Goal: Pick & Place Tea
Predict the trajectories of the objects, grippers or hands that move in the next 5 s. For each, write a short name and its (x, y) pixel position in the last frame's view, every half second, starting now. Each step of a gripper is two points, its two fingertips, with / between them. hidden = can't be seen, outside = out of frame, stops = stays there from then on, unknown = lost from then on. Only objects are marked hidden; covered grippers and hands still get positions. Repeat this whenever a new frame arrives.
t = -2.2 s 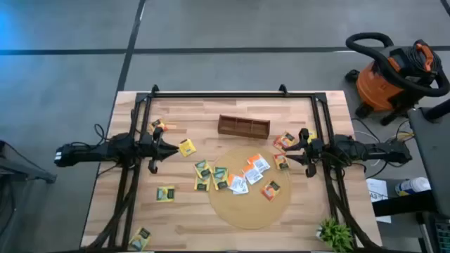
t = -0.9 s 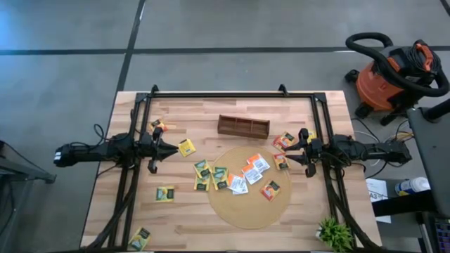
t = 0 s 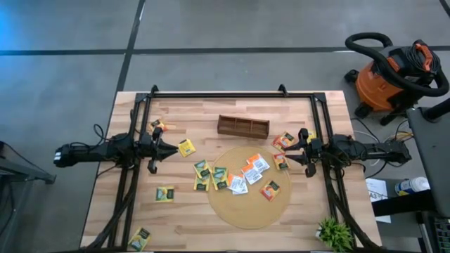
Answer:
robot's left gripper: (179, 150)/(179, 153) (179, 150)/(179, 153) (179, 150)/(179, 153) (179, 150)/(179, 153) (177, 146)/(177, 147) (172, 129)/(171, 129) (183, 122)/(183, 123) (221, 143)/(222, 146) (240, 163)/(241, 168) (254, 186)/(254, 191) (254, 192)/(254, 198)
robot's right gripper: (284, 156)/(283, 150) (283, 150)/(282, 150) (282, 138)/(281, 139) (287, 172)/(290, 171) (282, 184)/(285, 182) (278, 184)/(281, 180) (279, 187)/(283, 182) (279, 187)/(282, 182) (277, 190)/(281, 185) (272, 191)/(277, 186) (269, 191)/(275, 187)

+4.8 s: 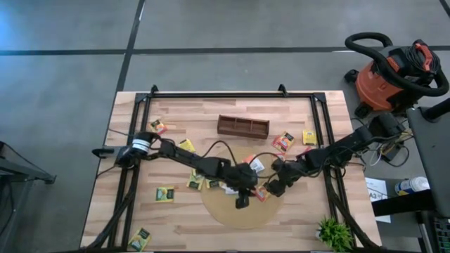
orange tea bag: (263, 192) (263, 192) (262, 192) (262, 193) (265, 175) (266, 130) (260, 117) (260, 121) stops
robot's left gripper: (255, 190)/(255, 196) (253, 198)/(253, 203) (258, 196)/(258, 201) (258, 196)/(258, 201) (255, 190)/(256, 195) (242, 164)/(245, 169) (224, 158)/(227, 161) (224, 156)/(227, 159) stops
robot's right gripper: (270, 191)/(275, 187) (269, 193)/(274, 189) (266, 195)/(271, 190) (268, 194)/(271, 191) (274, 176)/(274, 176) (269, 127)/(269, 127) (264, 117)/(264, 117) (262, 122)/(262, 122) (263, 123)/(263, 123) (264, 117)/(264, 112) (281, 130)/(282, 126)

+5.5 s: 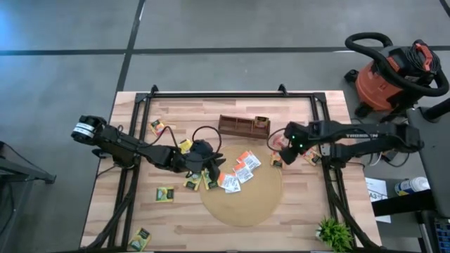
orange tea bag: (277, 160) (276, 161) (275, 162) (274, 163) (273, 162) (270, 161) (269, 161) (266, 161) stops
round woven placemat: (241, 186) (241, 186) (241, 186) (241, 185) (239, 183) (237, 179) (236, 179) (233, 179) stops
green and yellow tea bag: (196, 168) (196, 168) (196, 168) (196, 167) (195, 166) (193, 164) (192, 164) (189, 163) stops
green and yellow tea bag: (193, 181) (193, 181) (193, 181) (192, 181) (191, 180) (189, 178) (188, 178) (185, 178) stops
green and yellow tea bag: (210, 179) (210, 179) (210, 179) (210, 178) (208, 176) (206, 173) (204, 173) (202, 169) (201, 166) stops
white and orange tea bag: (229, 183) (229, 183) (229, 183) (228, 182) (227, 180) (225, 177) (224, 176) (221, 173) (221, 168) stops
white and orange tea bag: (249, 160) (249, 160) (249, 160) (249, 159) (248, 157) (245, 154) (244, 153) (243, 152) stops
robot's left gripper: (223, 155)/(226, 159) (223, 156)/(226, 160) (235, 168)/(237, 172) (261, 180)/(264, 183) (264, 167)/(268, 168) (260, 165)/(264, 165) (256, 166)/(261, 167) (256, 164)/(260, 164) (258, 161)/(262, 161) (258, 161)/(262, 162) (262, 162)/(262, 162)
robot's right gripper: (285, 157)/(288, 154) (279, 160)/(282, 158) (276, 163)/(278, 161) (276, 163)/(278, 161) (274, 162)/(276, 161) (270, 162)/(271, 161) (270, 161)/(272, 159) (268, 163)/(269, 161) stops

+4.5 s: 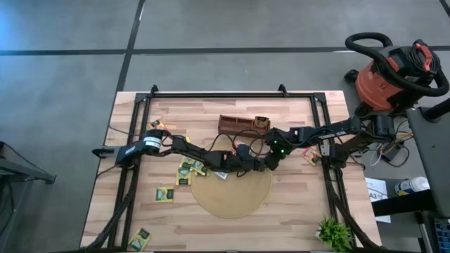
orange tea bag: (264, 161) (263, 159) (256, 161) (250, 166) (251, 165) (252, 164) (253, 162) (255, 158) (260, 144) (265, 129) (261, 120)
robot's left gripper: (258, 161)/(262, 162) (262, 162)/(262, 162) (256, 169)/(256, 169) (245, 166)/(245, 166) (245, 164)/(245, 164) (247, 162)/(247, 162) (247, 161)/(247, 161) (246, 160)/(246, 160) (237, 155)/(240, 160) (235, 150)/(238, 153) (241, 134)/(242, 135)
robot's right gripper: (266, 162)/(267, 161) (266, 161)/(267, 159) (272, 158)/(271, 156) (264, 165)/(262, 159) (254, 166)/(253, 157) (254, 166)/(253, 161) (254, 163)/(254, 163) (256, 162)/(255, 162) (263, 157)/(263, 157) (271, 135)/(271, 135) (266, 123)/(266, 123)

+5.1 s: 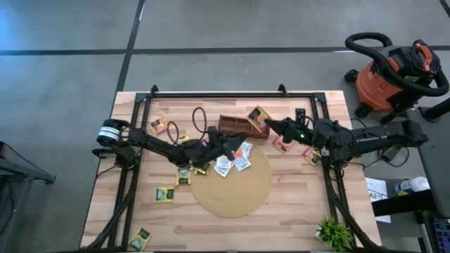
robot's left gripper: (246, 132)/(247, 134) (248, 120)/(249, 121) (252, 119)/(252, 121) (254, 120)/(254, 120) (250, 133)/(250, 133) (249, 126)/(249, 126) (248, 122)/(248, 122) (249, 121)/(249, 121) (249, 121)/(249, 121) (247, 122)/(247, 124) (242, 121)/(243, 126)
robot's right gripper: (264, 120)/(264, 120) (261, 119)/(261, 119) (261, 119)/(261, 119) (260, 127)/(260, 126) (279, 144)/(280, 138) (264, 125)/(265, 118) (254, 117)/(255, 111) (255, 121)/(255, 114) (253, 121)/(253, 118) (253, 120)/(253, 120) (258, 117)/(258, 117)

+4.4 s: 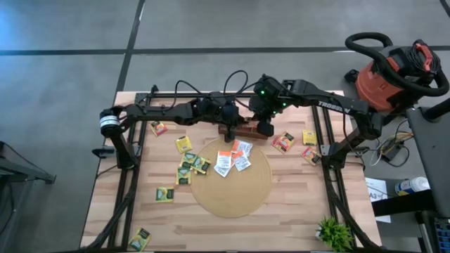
orange tea bag: (253, 122) (256, 122) (258, 122) (261, 122) (263, 125) stops
robot's left gripper: (247, 122)/(248, 123) (243, 119)/(244, 124) (233, 125)/(235, 130) (229, 121)/(231, 126) (228, 121)/(231, 126) (228, 120)/(231, 125) (228, 120)/(231, 125) (228, 121)/(231, 125) (228, 123)/(231, 126) (230, 128)/(232, 132) (242, 149)/(244, 152)
robot's right gripper: (253, 120)/(253, 120) (256, 116)/(256, 116) (259, 122)/(259, 122) (260, 124)/(260, 124) (264, 126)/(264, 126) (265, 122)/(266, 119) (276, 127)/(278, 123) (289, 139)/(292, 137) (287, 135)/(291, 132) (285, 140)/(291, 137) (284, 142)/(290, 138)

